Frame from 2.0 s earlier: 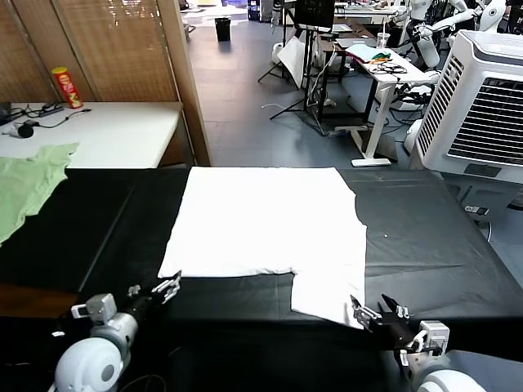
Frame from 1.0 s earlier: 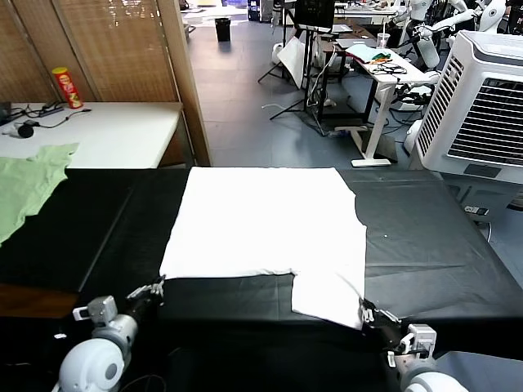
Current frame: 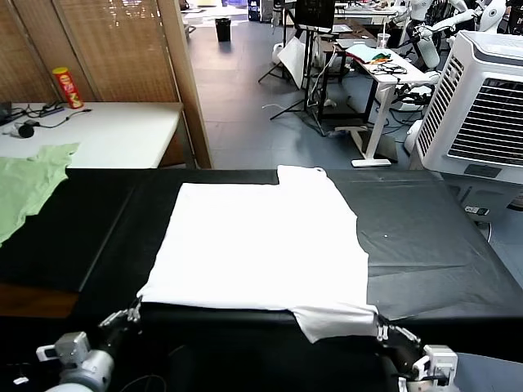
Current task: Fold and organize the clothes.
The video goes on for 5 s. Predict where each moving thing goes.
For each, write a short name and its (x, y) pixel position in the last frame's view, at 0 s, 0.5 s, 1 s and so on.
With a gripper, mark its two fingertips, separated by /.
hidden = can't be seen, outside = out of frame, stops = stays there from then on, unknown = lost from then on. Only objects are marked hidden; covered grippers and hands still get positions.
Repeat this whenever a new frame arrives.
white printed T-shirt: (265, 249) (267, 232) (266, 225) (266, 224) (266, 224) (265, 226) (260, 242) (256, 257) (253, 259) stops
robot's left gripper: (144, 294)/(146, 294) (154, 250)/(157, 250) (156, 233)/(159, 233) (143, 233)/(168, 231) (150, 255)/(178, 252) (162, 261)/(166, 261) (149, 280)/(151, 280) (135, 304)/(140, 303) (108, 286)/(144, 283) (136, 219)/(165, 216) (156, 212)/(181, 209)
robot's right gripper: (368, 286)/(365, 286) (365, 239)/(363, 239) (348, 223)/(346, 224) (365, 241)/(337, 245) (360, 260)/(339, 262) (358, 269)/(355, 269) (363, 299)/(360, 299) (372, 308)/(352, 311) (383, 259)/(351, 263) (357, 201)/(330, 203) (334, 193)/(310, 195)

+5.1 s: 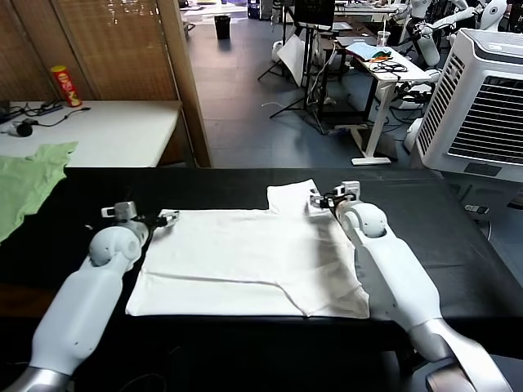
white printed T-shirt: (253, 260) (253, 260) (253, 259) (251, 266) (248, 277) (248, 279) (248, 279) (248, 279) (249, 278) (248, 269) (248, 268)
robot's left gripper: (156, 215)/(181, 212) (164, 215)/(177, 213) (164, 212)/(167, 212) (155, 221)/(157, 221) (143, 251)/(145, 251) (141, 274)/(144, 274) (125, 265)/(157, 264) (134, 262)/(162, 258) (149, 257)/(153, 256) (149, 238)/(152, 238) (127, 236)/(154, 231)
robot's right gripper: (331, 194)/(307, 196) (322, 201)/(315, 201) (327, 196)/(325, 197) (341, 218)/(339, 219) (341, 252)/(339, 253) (347, 267)/(337, 269) (372, 243)/(342, 246) (358, 236)/(333, 237) (343, 238)/(341, 238) (351, 237)/(343, 238) (371, 238)/(341, 240)

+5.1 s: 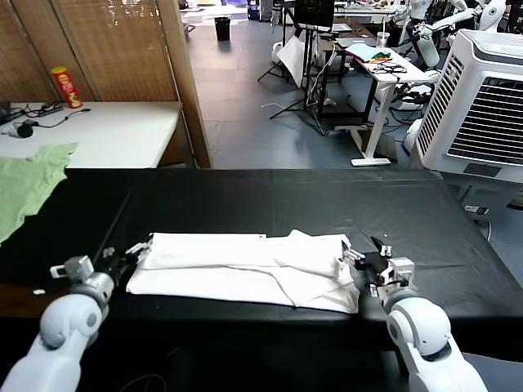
white printed T-shirt: (248, 268) (248, 268) (248, 268) (226, 266) (204, 265) (206, 265) (215, 266) (221, 266) stops
robot's left gripper: (127, 239)/(155, 234) (136, 265)/(164, 261) (149, 264)/(158, 264) (107, 253)/(110, 253) (114, 243)/(118, 244) (217, 250)/(220, 250) (255, 250)/(258, 250) (266, 261)/(291, 261) (194, 241)/(225, 244) (155, 245)/(183, 242) (166, 259)/(187, 251)
robot's right gripper: (371, 239)/(341, 241) (376, 238)/(345, 240) (378, 237)/(346, 239) (380, 236)/(348, 237) (382, 240)/(350, 241) (388, 248)/(356, 248) (383, 250)/(351, 251) (352, 244)/(322, 249) (301, 242)/(273, 253) (309, 240)/(281, 251) (327, 226)/(296, 231)

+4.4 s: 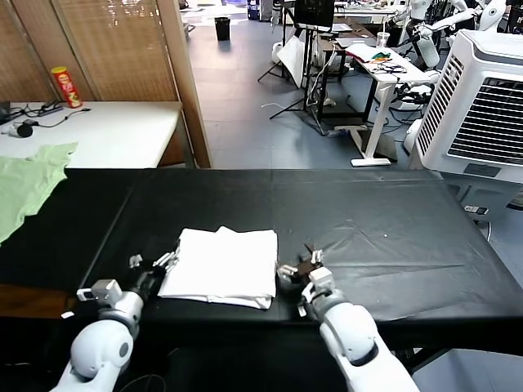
white printed T-shirt: (221, 266) (221, 266) (206, 264) (167, 258) (89, 236) (140, 263) (186, 270) (186, 270) (222, 264) (239, 261) (244, 260)
robot's left gripper: (155, 242)/(184, 240) (163, 258)/(187, 250) (179, 255)/(181, 254) (146, 245)/(149, 245) (71, 197)/(75, 197) (180, 251)/(183, 252) (233, 247)/(260, 257) (190, 228)/(224, 239) (167, 228)/(202, 237) (152, 239)/(187, 244) (153, 269)/(187, 269)
robot's right gripper: (302, 246)/(275, 258) (325, 227)/(294, 233) (338, 224)/(306, 229) (353, 225)/(320, 228) (349, 228)/(317, 232) (344, 239)/(313, 243) (305, 259)/(277, 263) (258, 271)/(232, 274) (249, 266)/(246, 266) (309, 246)/(298, 247) (367, 263)/(333, 267)

